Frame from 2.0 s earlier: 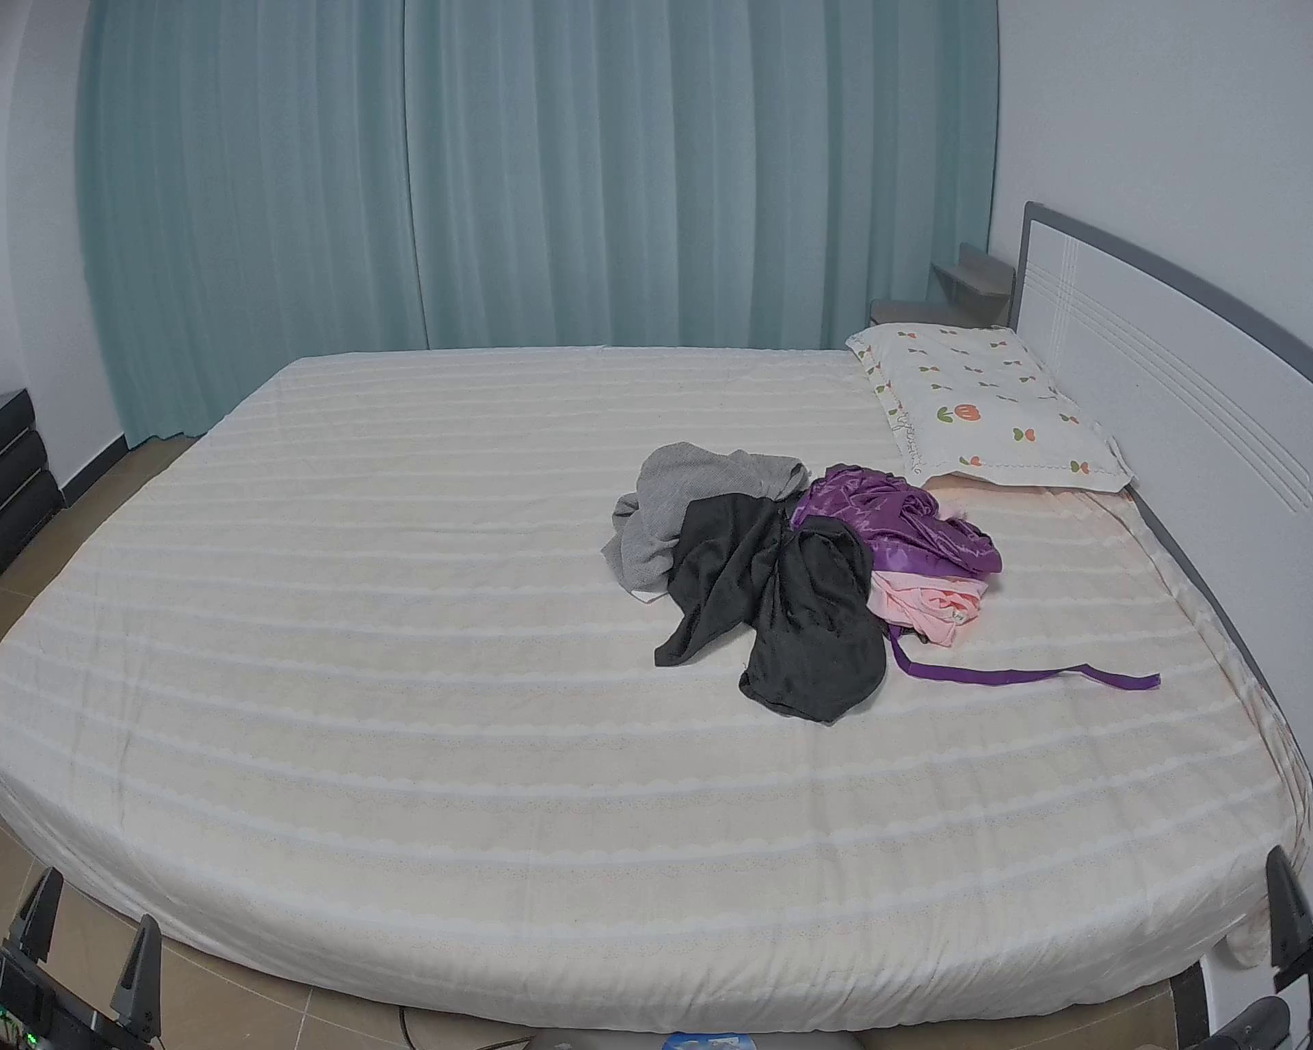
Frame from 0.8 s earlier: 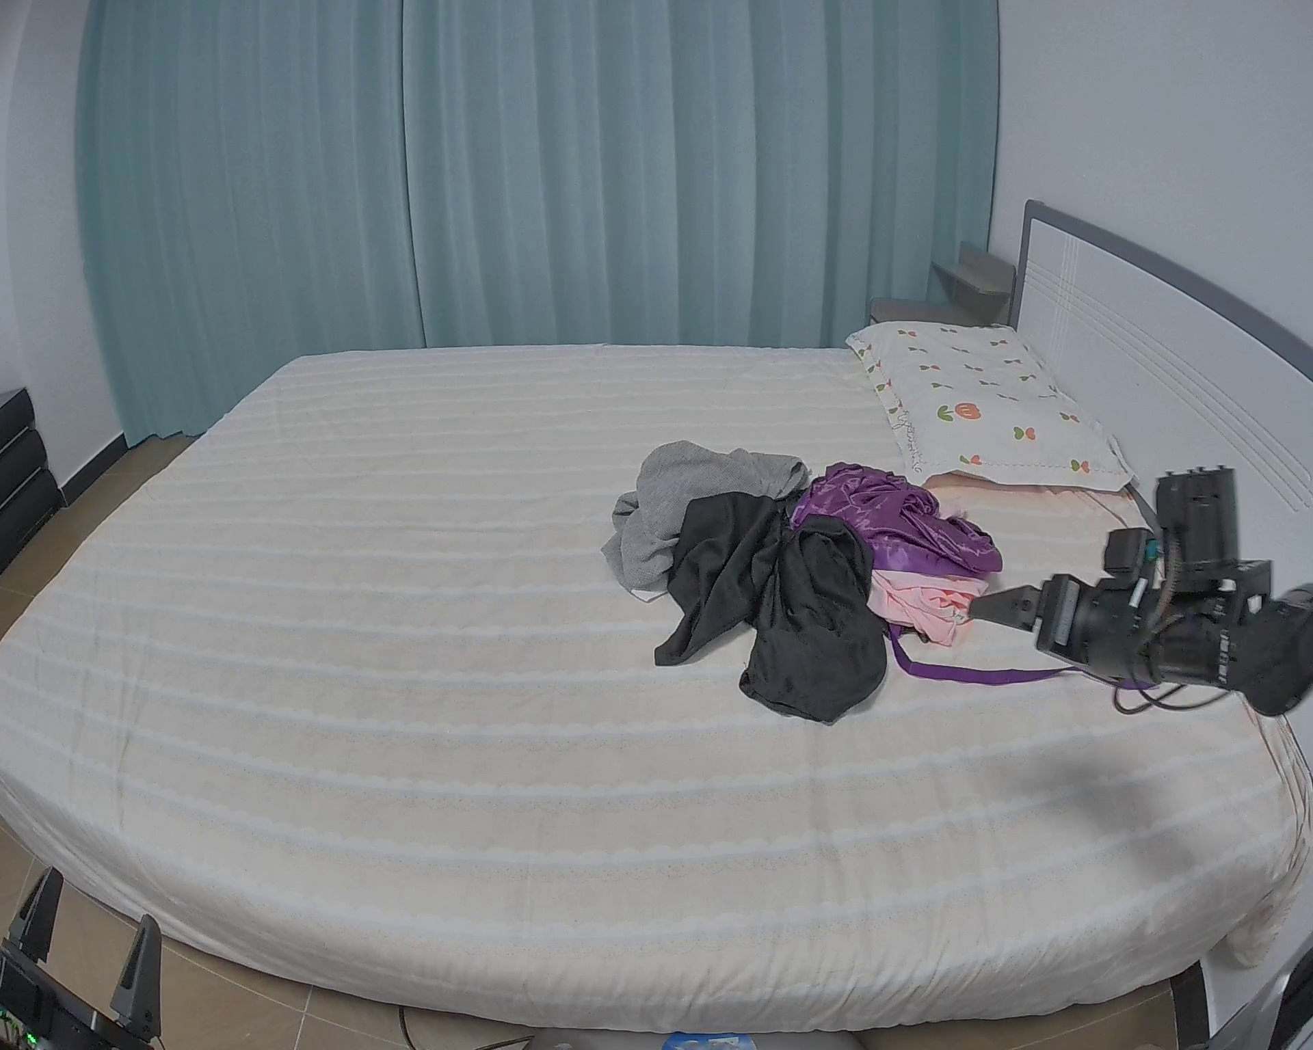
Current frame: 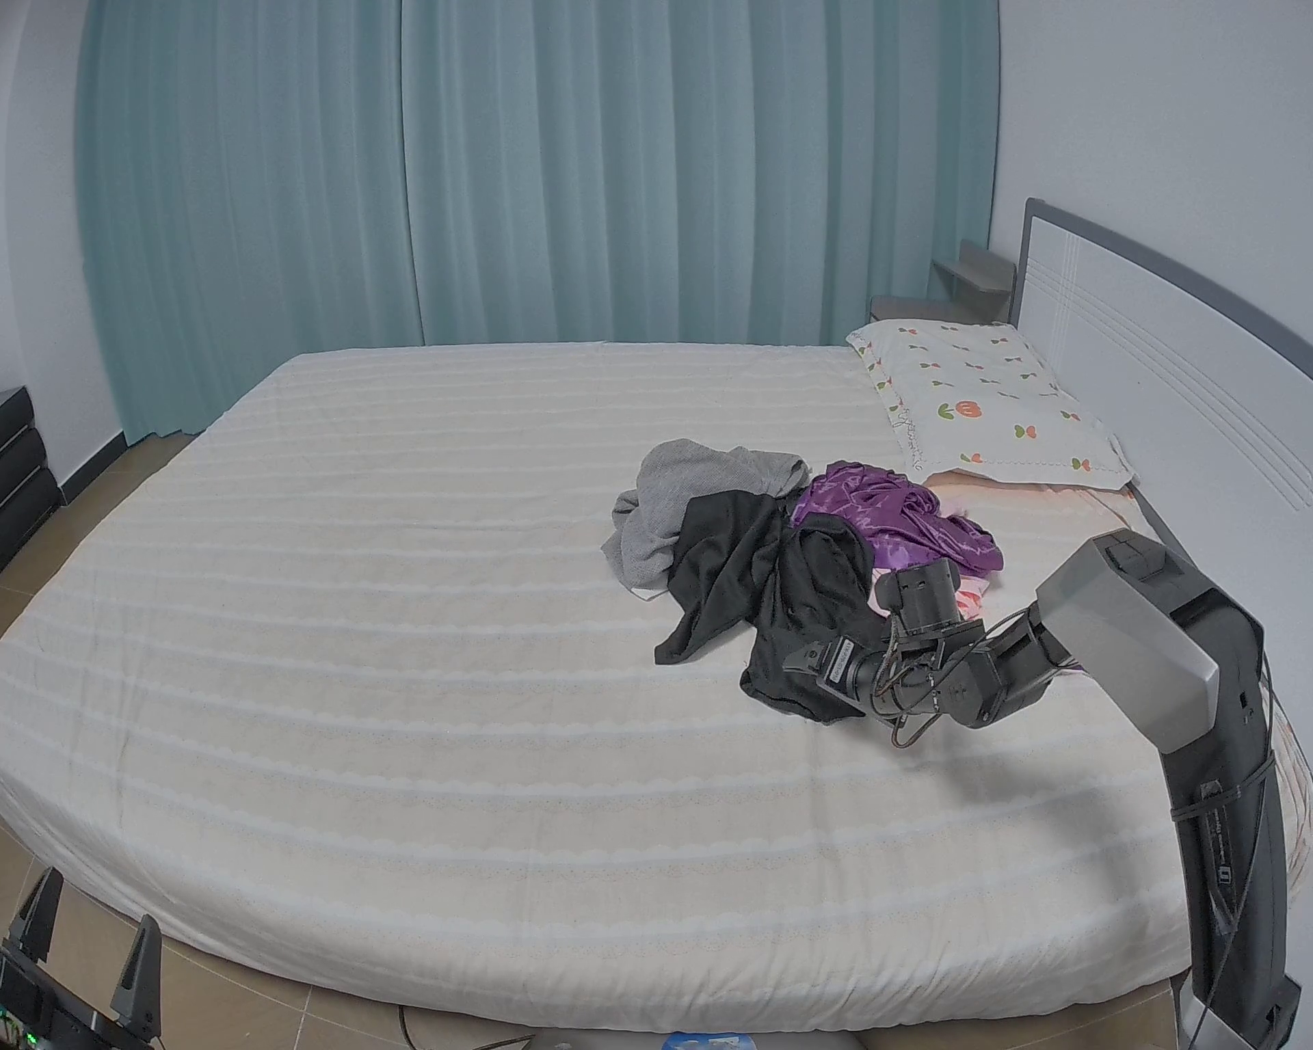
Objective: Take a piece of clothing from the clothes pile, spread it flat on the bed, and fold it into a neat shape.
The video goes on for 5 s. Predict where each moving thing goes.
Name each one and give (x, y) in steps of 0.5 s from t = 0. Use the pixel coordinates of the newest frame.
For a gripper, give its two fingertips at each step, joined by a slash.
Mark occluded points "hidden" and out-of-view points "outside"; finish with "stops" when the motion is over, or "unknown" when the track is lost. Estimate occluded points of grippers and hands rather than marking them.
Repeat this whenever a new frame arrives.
black T-shirt: (775, 599) (775, 599) (775, 598) (774, 592) (772, 588) (777, 595) (797, 601) (811, 592) stops
robot's left gripper: (60, 873)/(151, 920) (61, 873)/(151, 920) (60, 873)/(151, 920) (60, 873)/(151, 920) (60, 873)/(151, 920) (64, 874)/(156, 924) (50, 861)/(134, 905) (84, 751)/(162, 787) (307, 737)/(407, 769) (506, 759)/(606, 783) (620, 741)/(709, 757)
robot's right gripper: (791, 667)/(856, 705) (805, 673)/(872, 711) (798, 676)/(865, 711) (811, 683)/(815, 686) (827, 675)/(831, 679) (848, 611)/(852, 616) (885, 477)/(888, 483) (892, 418)/(894, 425) (896, 393)/(898, 401) (895, 374)/(898, 382) (878, 370)/(881, 378)

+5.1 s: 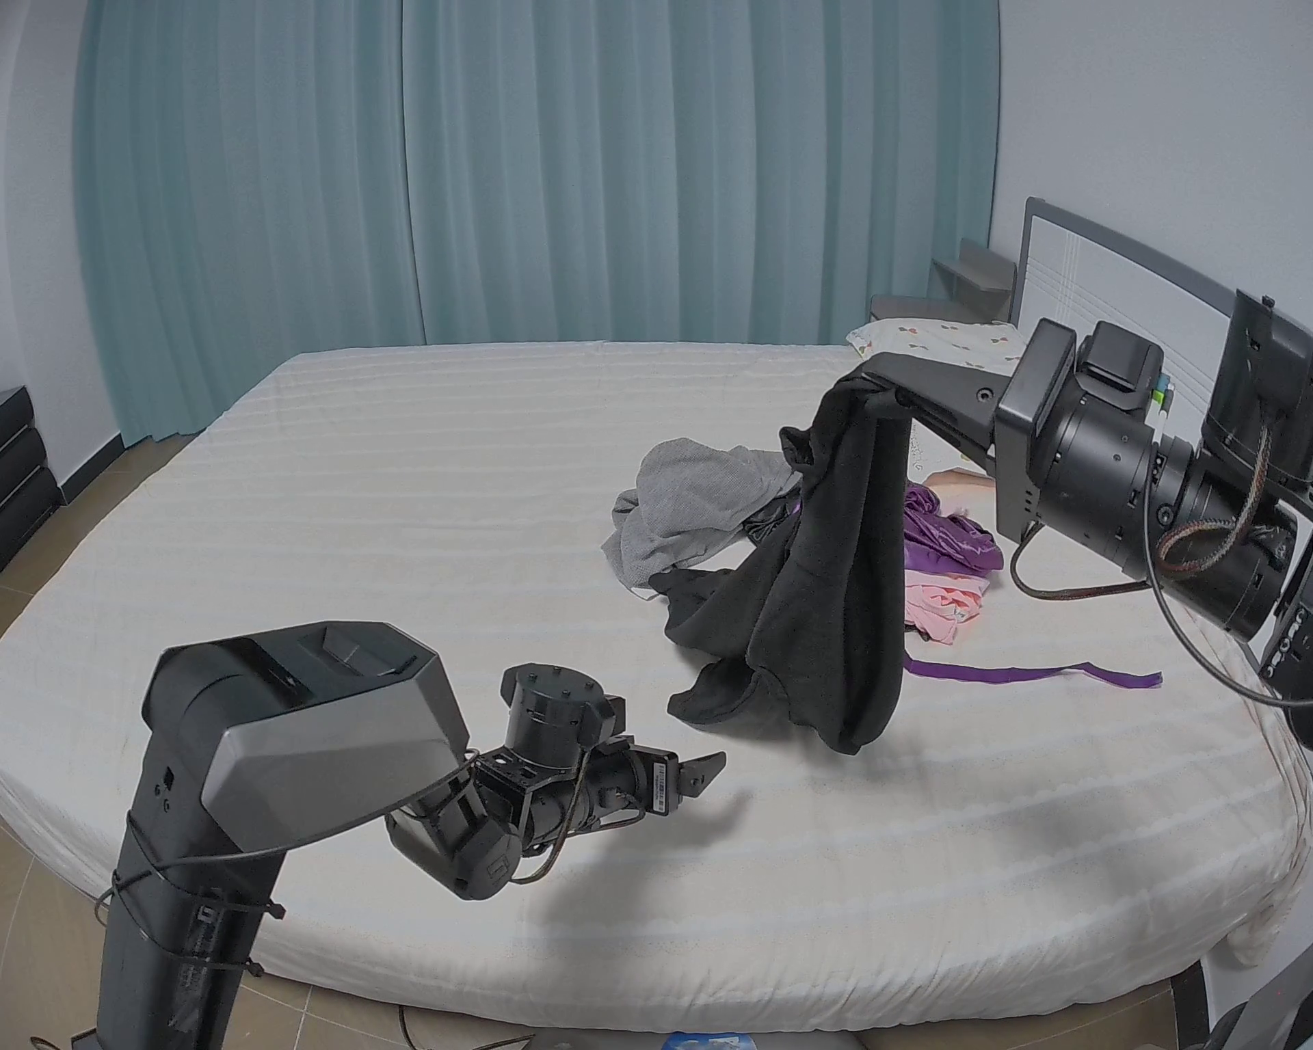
black T-shirt: (808, 584) (808, 580) (821, 578) (835, 607) (799, 644) (764, 681) (741, 700) (736, 680) (733, 669) (734, 672) (747, 674)
robot's left gripper: (629, 741)/(717, 757) (675, 715)/(760, 729) (694, 696)/(711, 697) (627, 665)/(632, 664) (485, 492)/(491, 489) (498, 618)/(503, 615) (497, 677)/(501, 674) (483, 695)/(487, 692) (469, 675)/(473, 672) (459, 656)/(464, 652) (451, 645)/(456, 641)
robot's right gripper: (872, 370)/(875, 378) (868, 353)/(871, 361) (906, 344)/(908, 352) (947, 378)/(950, 385) (992, 323)/(994, 330) (953, 535)/(956, 541) (951, 594)/(954, 600) (964, 585)/(966, 591) (967, 577)/(970, 582) (952, 553)/(955, 559) (936, 513)/(940, 518)

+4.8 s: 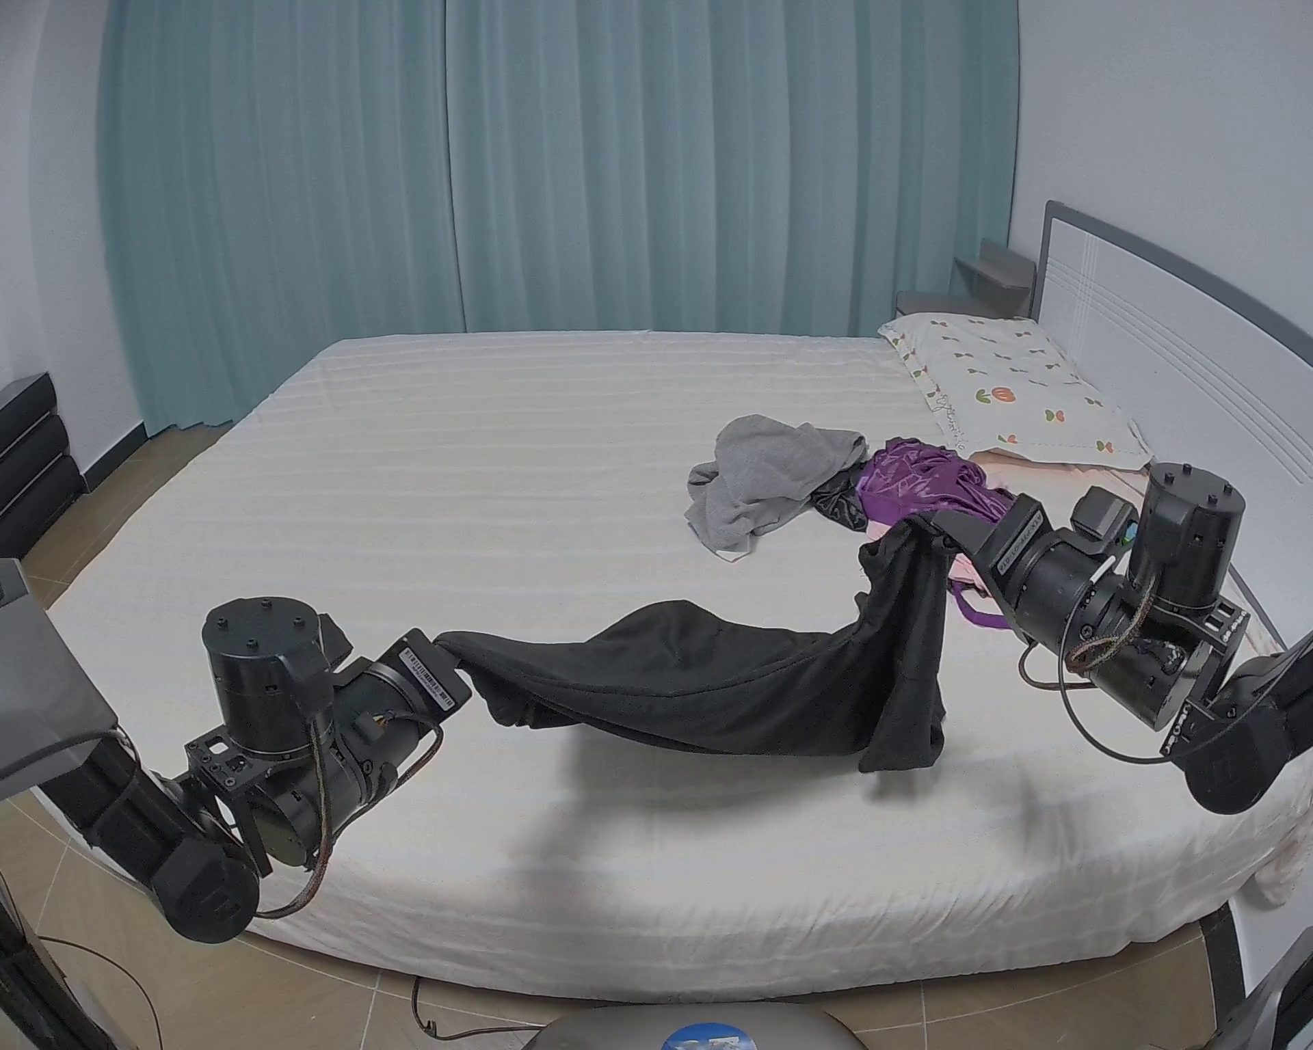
black T-shirt: (736, 677) (762, 670) (774, 677) (782, 687) (789, 710) (783, 683) (777, 583) (760, 606) (740, 663) (720, 720) (718, 753)
robot's left gripper: (454, 649)/(459, 645) (443, 644)/(448, 640) (438, 645)/(443, 642) (439, 647)/(443, 643) (442, 658)/(446, 654) (435, 678)/(439, 674) (410, 552)/(415, 548) (422, 398)/(426, 393) (476, 445)/(480, 442) (508, 533)/(512, 530) (515, 576)/(543, 553)
robot's right gripper: (940, 522)/(943, 527) (934, 496)/(938, 501) (931, 491)/(935, 496) (932, 500)/(936, 505) (965, 542)/(969, 547) (1021, 523)/(1024, 529) (1140, 337)/(1141, 344) (1098, 229)/(1101, 236) (995, 313)/(999, 318) (936, 465)/(940, 469) (911, 534)/(926, 548)

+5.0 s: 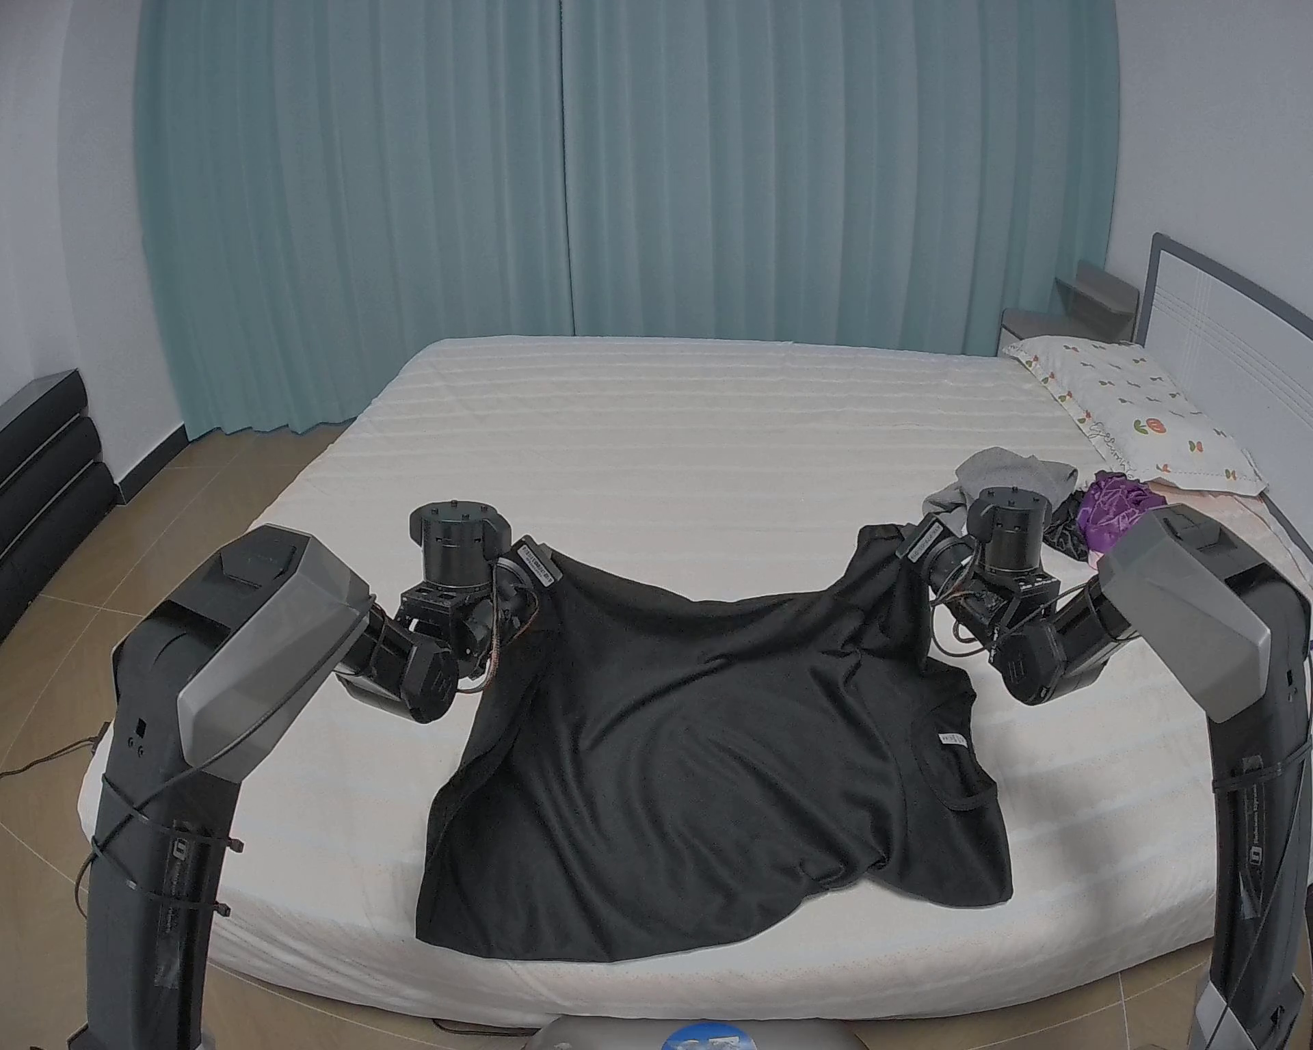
robot's left gripper: (515, 576)/(543, 553) (483, 564)/(542, 511) (463, 658)/(521, 601) (455, 668)/(501, 597) (438, 674)/(478, 600) (436, 680)/(476, 606) (432, 681)/(472, 607) (419, 695)/(460, 619) (385, 767)/(430, 690) (386, 837)/(435, 764) (388, 844)/(437, 772)
robot's right gripper: (911, 534)/(926, 548) (898, 491)/(948, 543) (895, 579)/(946, 626) (895, 601)/(948, 643) (912, 580)/(915, 582) (910, 553)/(915, 556) (899, 564)/(951, 605) (942, 604)/(992, 654) (972, 697)/(1018, 755) (968, 760)/(1010, 822) (961, 773)/(1004, 833)

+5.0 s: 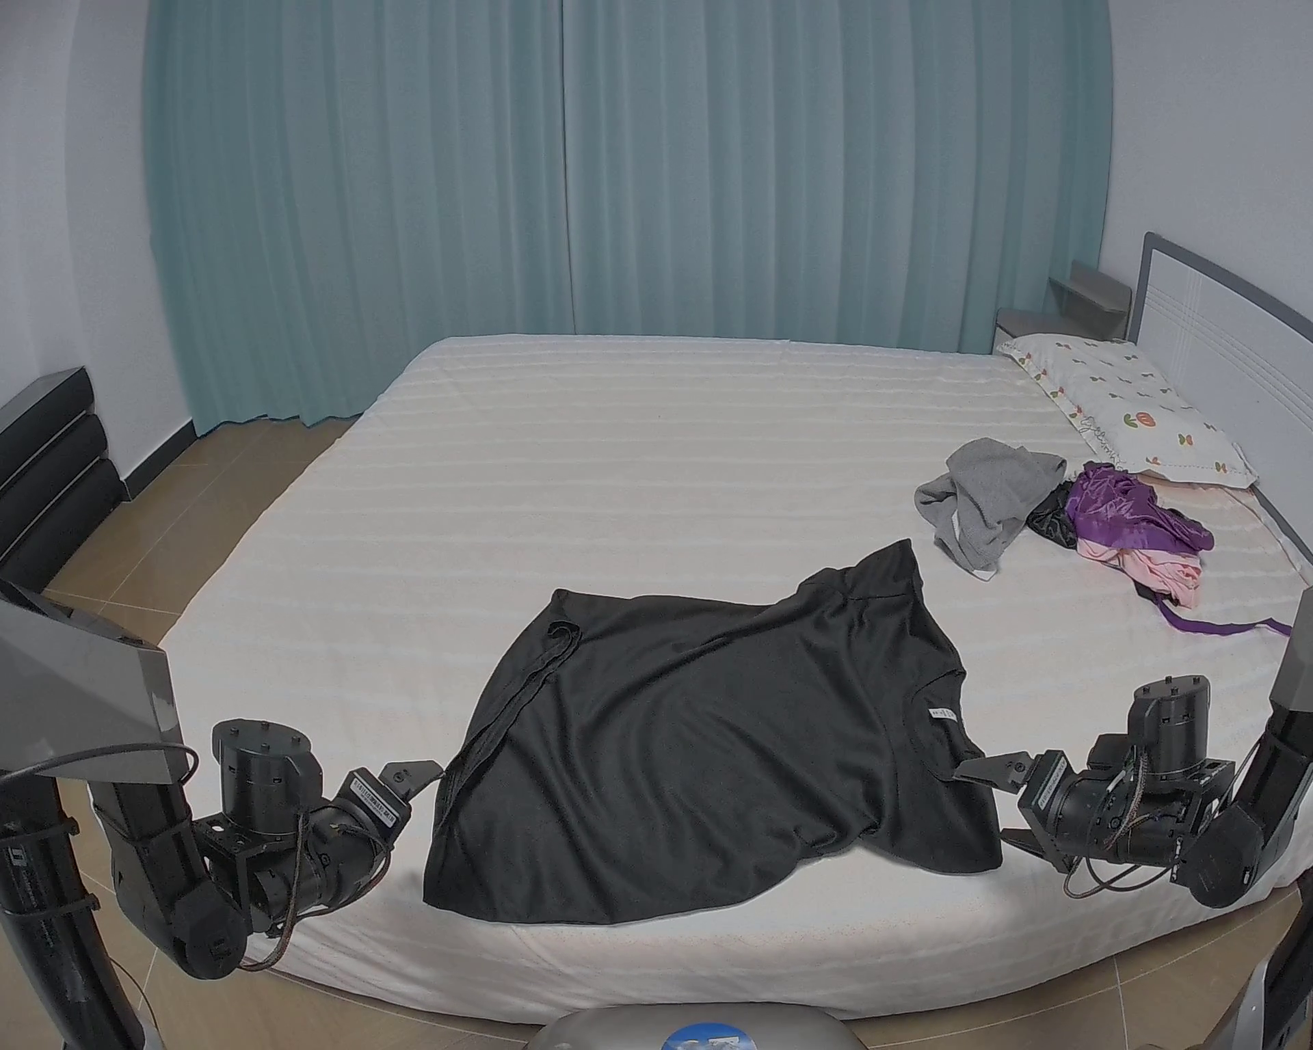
black T-shirt: (712, 742) (700, 738) (690, 730) (685, 714) (684, 708) (683, 705) (683, 704) (683, 699) (682, 691) stops
robot's left gripper: (388, 844)/(437, 772) (398, 850)/(449, 780) (399, 853)/(451, 783) (390, 874)/(454, 817) (393, 867)/(467, 827) (425, 834)/(434, 829) (397, 795)/(400, 792) (394, 790)/(398, 787) (390, 783)/(393, 780) (382, 754)/(385, 751) (386, 762)/(389, 759)
robot's right gripper: (961, 773)/(1004, 833) (957, 777)/(1001, 837) (952, 782)/(998, 841) (948, 786)/(994, 843) (946, 789)/(991, 845) (944, 794)/(991, 848) (939, 769)/(991, 814) (919, 778)/(944, 792) (936, 720)/(940, 722) (946, 633)/(949, 635) (909, 624)/(959, 659)

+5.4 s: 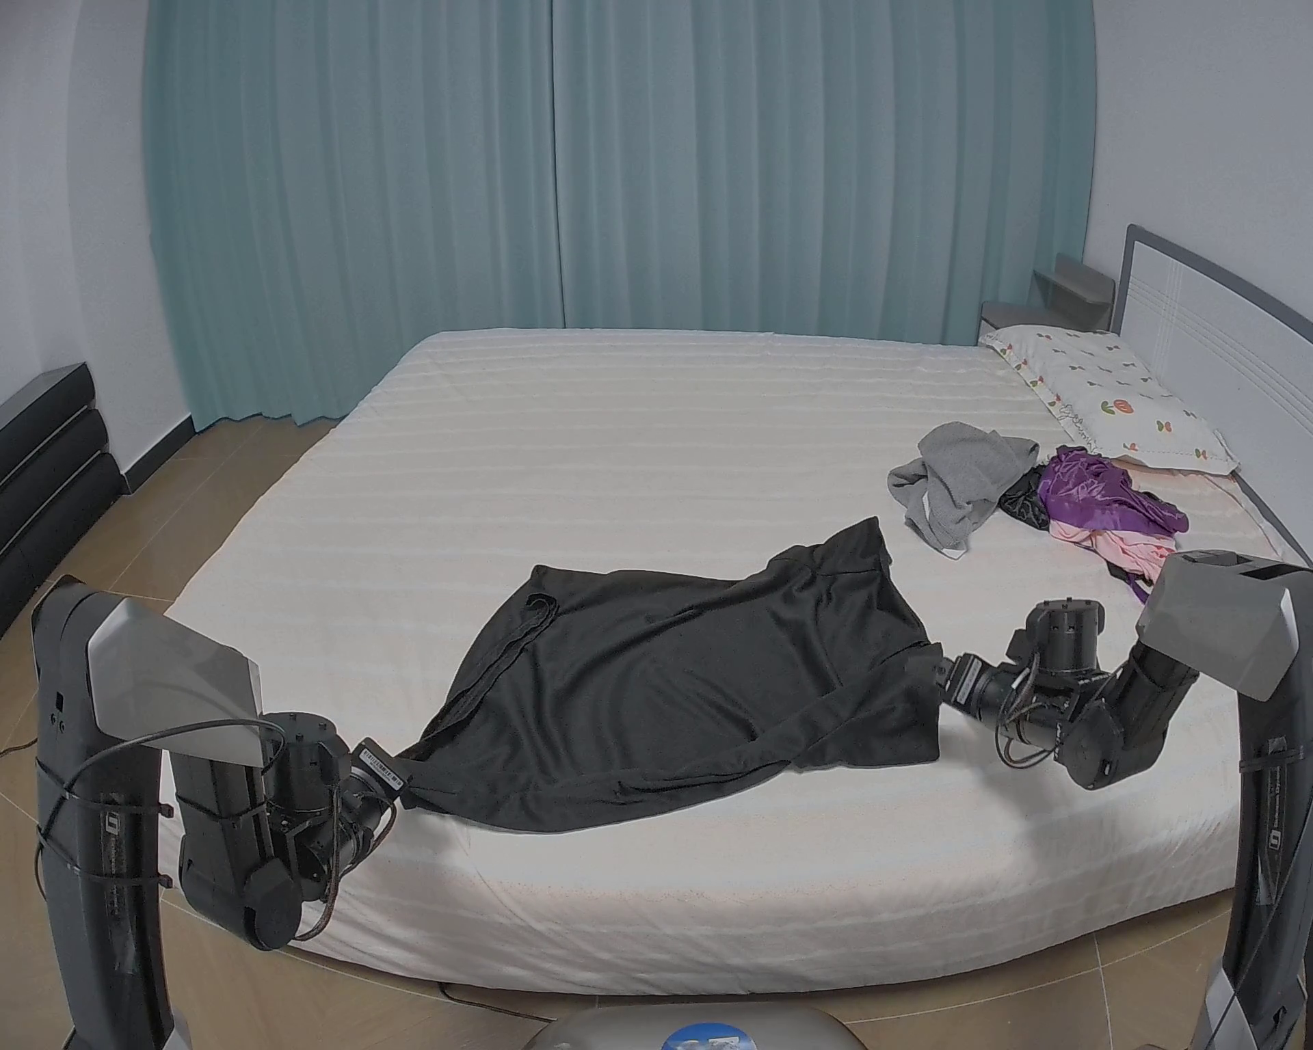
black T-shirt: (675, 685) (675, 685) (675, 685) (687, 698) (695, 703) (695, 716) (697, 721) (699, 726) (706, 729) stops
robot's left gripper: (387, 764)/(389, 761) (386, 776)/(389, 772) (386, 779)/(389, 776) (377, 783)/(380, 780) (361, 781)/(364, 778) (359, 796)/(362, 793) (368, 811)/(372, 808) (367, 812)/(371, 809) (371, 852)/(375, 850) (389, 860)/(405, 851) (360, 859)/(431, 817)
robot's right gripper: (911, 663)/(966, 697) (886, 743)/(948, 759) (907, 752)/(914, 753) (956, 775)/(959, 776) (1011, 777)/(1014, 779) (1013, 817)/(1016, 819) (961, 794)/(1013, 820) (949, 793)/(973, 801) (1003, 791)/(1007, 793) (975, 771)/(1021, 802) (977, 739)/(1011, 796)

